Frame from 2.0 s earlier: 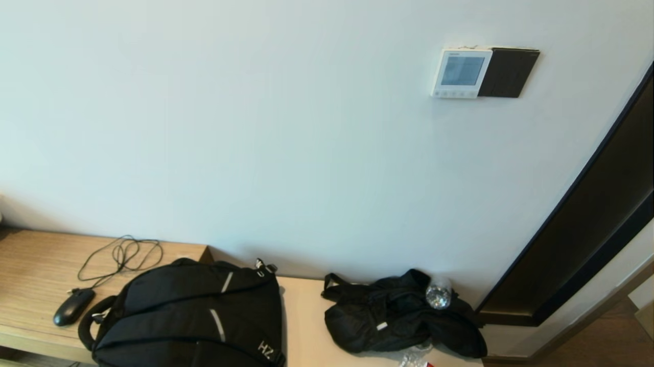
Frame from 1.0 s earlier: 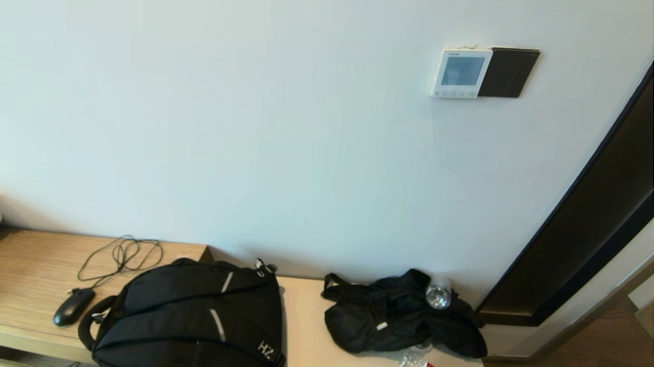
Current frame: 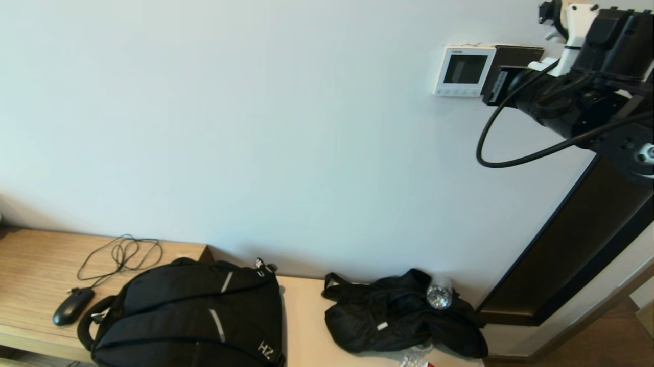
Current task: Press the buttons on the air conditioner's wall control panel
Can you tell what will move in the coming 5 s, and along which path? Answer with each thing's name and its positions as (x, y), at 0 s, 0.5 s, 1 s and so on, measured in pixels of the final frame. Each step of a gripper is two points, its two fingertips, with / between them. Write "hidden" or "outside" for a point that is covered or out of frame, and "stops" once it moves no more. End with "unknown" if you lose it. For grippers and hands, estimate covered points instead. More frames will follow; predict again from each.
robot's right gripper: (499, 69)/(501, 69) (469, 91)/(471, 91) (463, 97)/(465, 97) (467, 94)/(469, 94) (470, 91)/(472, 91) (476, 92)/(478, 92) (475, 91)/(476, 91) (478, 90)/(480, 90) (476, 90)/(477, 91) (469, 86)/(471, 86) (459, 87)/(461, 87)

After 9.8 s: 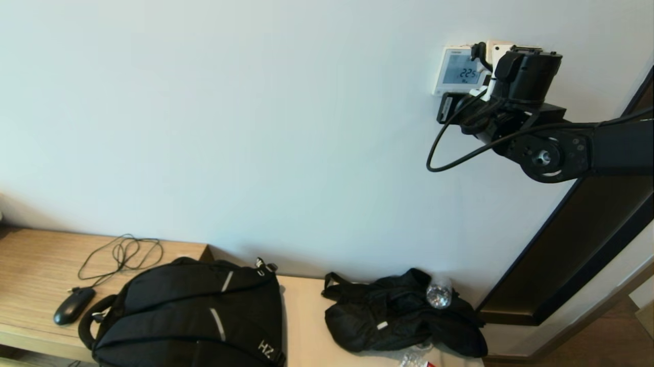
robot's right gripper: (455, 93)/(457, 93) (455, 93)/(457, 93) (454, 92)/(456, 92) (458, 90)/(460, 91) (506, 72)/(508, 72) (578, 97)/(580, 97) (633, 241)/(636, 241) (644, 355)/(647, 354) outside outside outside

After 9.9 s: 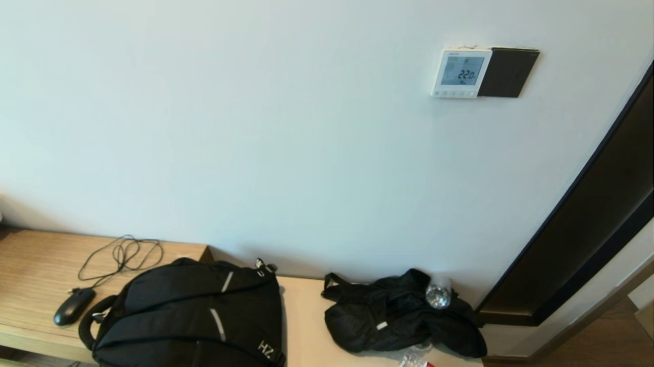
robot's right gripper: outside outside outside outside outside outside (553, 125)/(555, 125) (483, 120)/(485, 120) (468, 129)/(470, 129) (467, 127)/(469, 127) (465, 115)/(467, 115)

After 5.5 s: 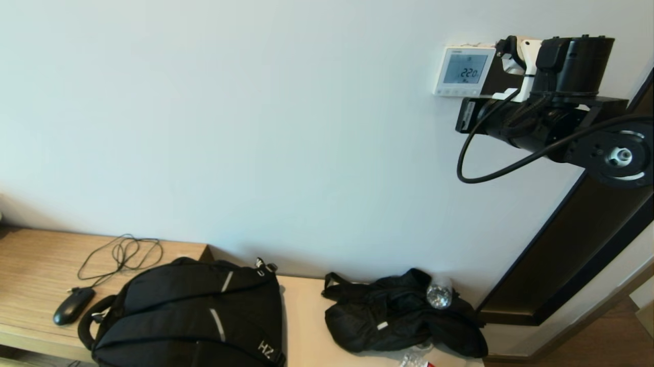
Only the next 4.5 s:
robot's right gripper: (465, 104)/(467, 104) (476, 90)/(478, 90) (485, 88)/(487, 88) (484, 90)/(486, 90) (482, 92)/(484, 92) (479, 93)/(481, 93) (479, 91)/(481, 91) (483, 92)/(485, 92) (508, 70)/(510, 70) (521, 54)/(524, 55)

